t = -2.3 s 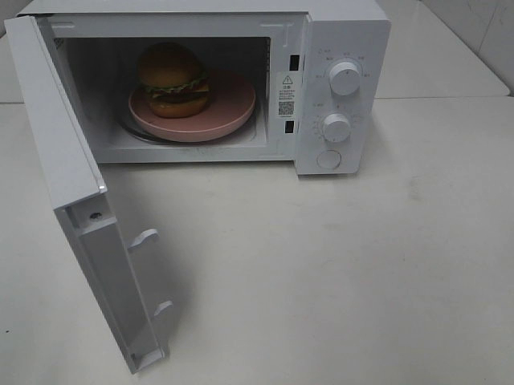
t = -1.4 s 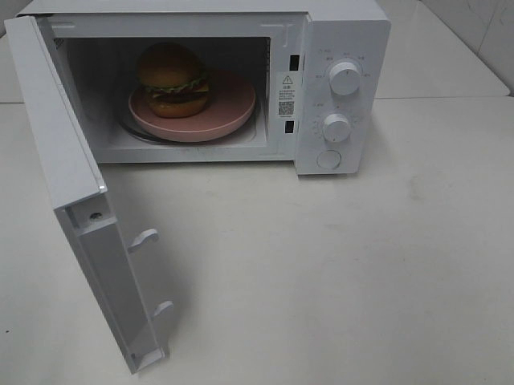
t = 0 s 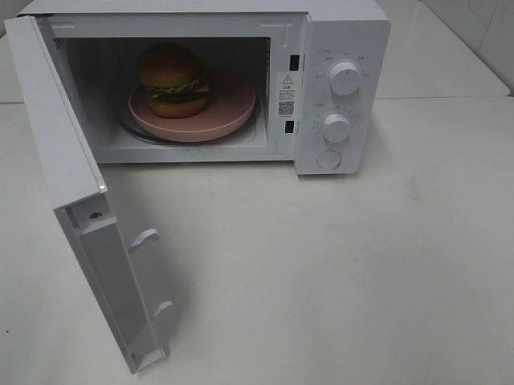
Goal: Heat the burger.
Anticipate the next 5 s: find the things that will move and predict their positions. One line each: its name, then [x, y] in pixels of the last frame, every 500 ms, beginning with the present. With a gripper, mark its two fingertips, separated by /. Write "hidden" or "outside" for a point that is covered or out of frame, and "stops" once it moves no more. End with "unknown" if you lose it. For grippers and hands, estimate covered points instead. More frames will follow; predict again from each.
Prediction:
white microwave door: [82, 179] [82, 179] [82, 179] [82, 179] [82, 179] [83, 178] [90, 176] [96, 174] [140, 149] [165, 123] [168, 112]
left gripper: outside outside outside outside outside outside outside [48, 132]/[53, 136] [107, 141]/[112, 145] [168, 121]/[173, 124] [197, 109]/[203, 113]

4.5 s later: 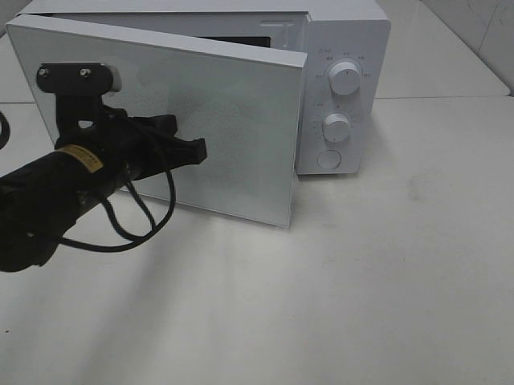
white microwave door: [165, 123] [168, 112] [171, 101] stops
left gripper: [168, 121]/[173, 124] [197, 109]/[203, 113] [226, 98]/[232, 101] [249, 119]/[255, 123] [272, 147]/[277, 154] [294, 176]/[299, 184] outside outside outside outside outside

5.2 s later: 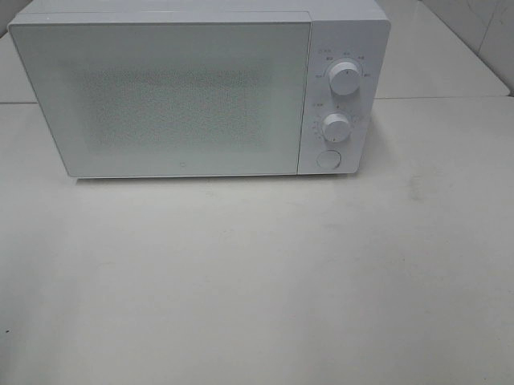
right gripper: outside outside outside outside outside outside outside outside outside [479, 85]/[512, 68] [466, 66]/[511, 57]

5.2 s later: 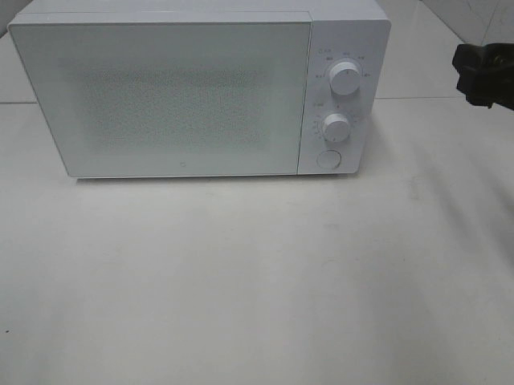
right gripper: [458, 54]/[510, 50] [425, 96]/[495, 93] [382, 138]/[448, 137] [345, 144]/[404, 144] [324, 127]/[377, 128] [317, 117]/[367, 119] [313, 119]/[363, 120] [316, 124]/[355, 125] [323, 124]/[350, 125] [324, 122]/[350, 128] [325, 119]/[349, 133]

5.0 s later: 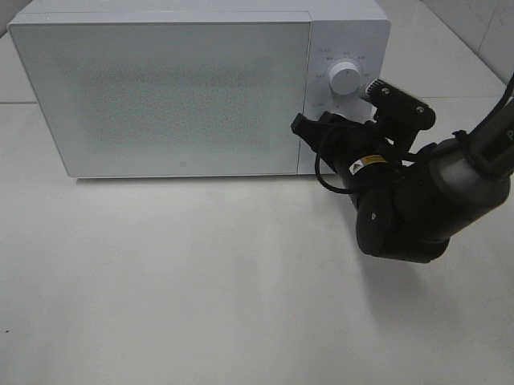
right gripper: [325, 119]/[349, 133] [332, 115]/[343, 139] [335, 115]/[338, 140] [338, 115]/[334, 142] [340, 115]/[333, 142] [340, 115]/[333, 142] [340, 117]/[334, 147] [341, 125]/[338, 168] [344, 129]/[345, 183] [349, 137]/[352, 178] [321, 215]/[335, 193]

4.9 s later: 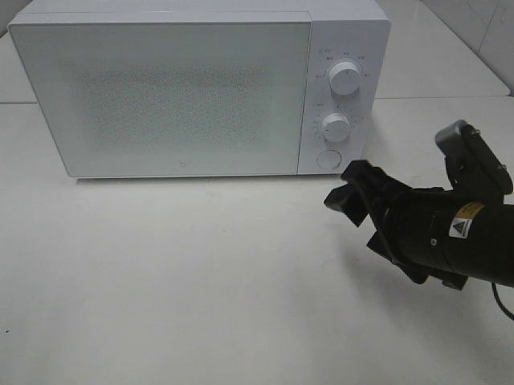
right gripper: [327, 201]/[345, 176] [306, 247]/[317, 220] outside outside outside outside outside outside outside outside [508, 87]/[512, 76]

